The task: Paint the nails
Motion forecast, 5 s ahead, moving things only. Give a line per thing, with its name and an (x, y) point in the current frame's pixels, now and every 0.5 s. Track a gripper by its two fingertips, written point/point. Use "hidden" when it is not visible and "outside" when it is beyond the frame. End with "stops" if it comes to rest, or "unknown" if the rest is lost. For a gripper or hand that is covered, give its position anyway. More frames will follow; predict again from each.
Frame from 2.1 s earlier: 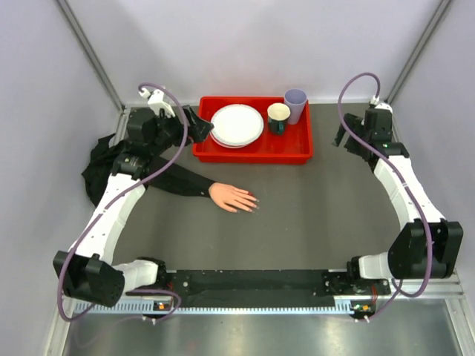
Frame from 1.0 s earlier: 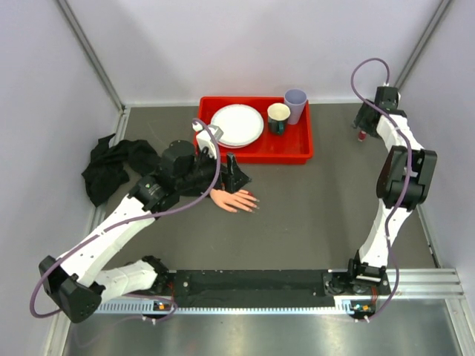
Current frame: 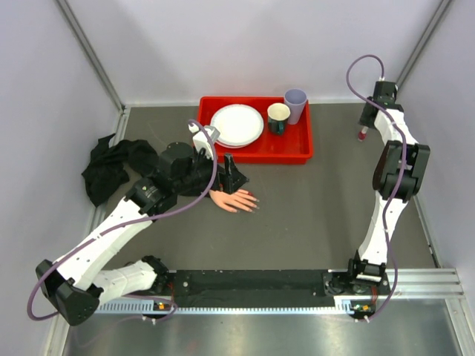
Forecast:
red nail polish bottle: (361, 136) (361, 136) (324, 161) (280, 189) (268, 200) (262, 199) (260, 197) (259, 192) (259, 186) (262, 183) (262, 184)
white nail polish cap with brush: (365, 129) (365, 129) (328, 154) (284, 181) (273, 192) (268, 191) (266, 190) (265, 187) (266, 181) (268, 176) (269, 177)
robot's left gripper: (227, 172)/(248, 179) (226, 173)/(247, 180) (241, 174)/(258, 183) (257, 176)/(264, 199) (262, 191)/(263, 211) (263, 194)/(264, 210) (264, 194)/(265, 206) (264, 196)/(265, 201) (267, 186)/(270, 192) (264, 179)/(268, 184) (264, 180)/(268, 185)
robot's right gripper: (363, 125)/(369, 127) (367, 126)/(369, 126) (349, 144)/(351, 144) (282, 174)/(283, 173) (271, 184)/(272, 184) (266, 183)/(268, 182) (264, 183)/(265, 182) (264, 182)/(266, 181) (267, 169)/(280, 167) (268, 174)/(274, 173) (265, 175)/(271, 175)

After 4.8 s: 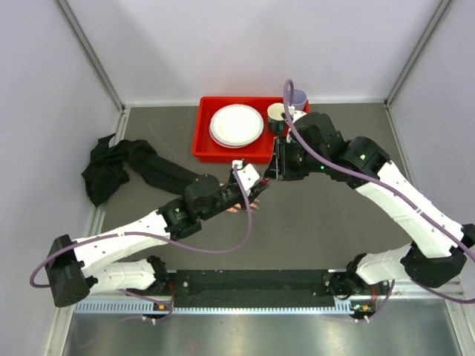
red nail polish bottle: (263, 183) (262, 192) (260, 202) (256, 202) (252, 191) (252, 188) (252, 188) (254, 203) (258, 228) (260, 231) (258, 209)
white nail polish cap with brush: (269, 177) (269, 186) (267, 196) (263, 194) (258, 183) (259, 182) (260, 182) (261, 197) (265, 222) (267, 224) (265, 202)
robot's left gripper: (264, 179)/(268, 184) (263, 184)/(267, 189) (266, 222)/(266, 229) (267, 222)/(267, 228) (255, 187)/(258, 193) (253, 186)/(256, 192) (253, 186)/(256, 192) (256, 202)/(257, 208) (261, 235)/(260, 242) (264, 238)/(262, 244) (263, 214)/(264, 221)
robot's right gripper: (266, 175)/(273, 174) (266, 178)/(269, 178) (266, 212)/(266, 210) (260, 217)/(260, 203) (261, 171)/(276, 166) (259, 176)/(268, 175) (254, 182)/(260, 181) (259, 196)/(260, 195) (263, 223)/(262, 221) (265, 225)/(265, 223) (262, 208)/(269, 188)

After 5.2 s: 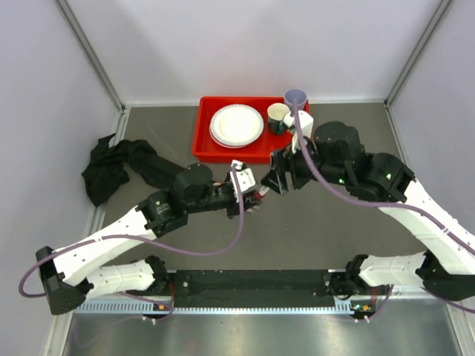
red nail polish bottle: (257, 196) (254, 187) (252, 189) (252, 192) (255, 214) (259, 228) (254, 202) (250, 192) (251, 204) (255, 225) (256, 222)
white nail polish cap with brush: (263, 190) (261, 181) (260, 183) (259, 186) (262, 207) (264, 221) (260, 196) (257, 186) (258, 198) (261, 218) (262, 215)
robot's left gripper: (259, 195)/(261, 201) (253, 185)/(256, 191) (253, 186)/(256, 192) (253, 188)/(255, 195) (258, 217)/(259, 223) (261, 236)/(260, 242) (256, 193)/(258, 200) (250, 188)/(253, 195) (252, 192)/(254, 198) (260, 231)/(259, 238) (261, 223)/(260, 230)
robot's right gripper: (263, 180)/(279, 168) (256, 179)/(270, 177) (254, 182)/(263, 181) (256, 183)/(259, 182) (259, 208)/(260, 206) (259, 224)/(259, 221) (255, 181)/(270, 175) (252, 183)/(262, 181) (254, 188)/(256, 187) (260, 221)/(260, 219) (257, 214)/(263, 198)

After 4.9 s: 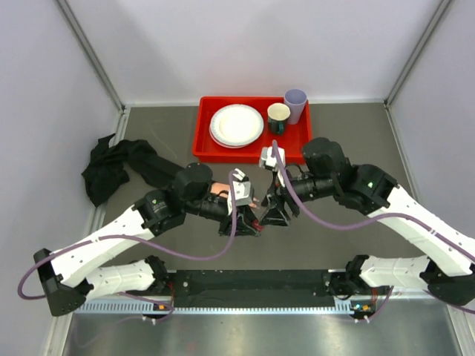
red nail polish bottle: (256, 225) (252, 194) (250, 193) (248, 193) (249, 199) (254, 215) (251, 200) (249, 198) (251, 208) (256, 225) (257, 225)
white nail polish cap with brush: (262, 219) (258, 188) (256, 186) (256, 186) (256, 191) (260, 210) (258, 195) (256, 191) (258, 202) (263, 219) (265, 217)
robot's left gripper: (261, 228)/(260, 234) (252, 192)/(255, 199) (251, 188)/(254, 194) (250, 188)/(253, 194) (252, 196)/(255, 203) (258, 217)/(258, 224) (253, 200)/(255, 207) (249, 192)/(252, 199) (251, 199)/(253, 206) (260, 229)/(259, 236) (261, 232)/(259, 239)
robot's right gripper: (259, 220)/(262, 204) (257, 179)/(270, 176) (251, 183)/(260, 181) (252, 185)/(256, 184) (255, 192)/(256, 190) (258, 212)/(262, 204) (256, 189)/(267, 185) (252, 189)/(258, 188) (254, 194)/(256, 193) (262, 220)/(262, 217) (267, 216)/(267, 214)

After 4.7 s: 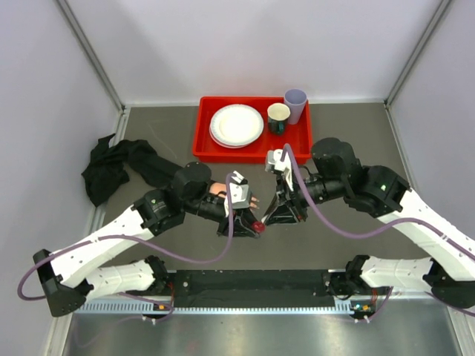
red nail polish bottle: (258, 226) (257, 223) (256, 221) (256, 219) (255, 215) (245, 206) (228, 177) (208, 152) (201, 145) (196, 139) (196, 139)
white nail polish cap with brush: (265, 219) (265, 216) (266, 213) (268, 212) (272, 212) (280, 197) (267, 190) (261, 189) stops
robot's left gripper: (261, 230)/(260, 237) (260, 230)/(259, 237) (258, 222)/(258, 229) (258, 220)/(258, 227) (257, 216)/(257, 223) (249, 208)/(251, 215) (230, 174)/(235, 180) (194, 138)/(200, 140) (195, 140)/(201, 142) stops
robot's right gripper: (264, 218)/(264, 216) (267, 215)/(267, 212) (267, 212)/(267, 209) (269, 211)/(269, 208) (271, 211)/(272, 209) (279, 199)/(280, 197) (268, 185)/(269, 183) (257, 191)/(258, 190) (261, 193)/(262, 192) (260, 196)/(262, 195) (257, 193)/(259, 192)

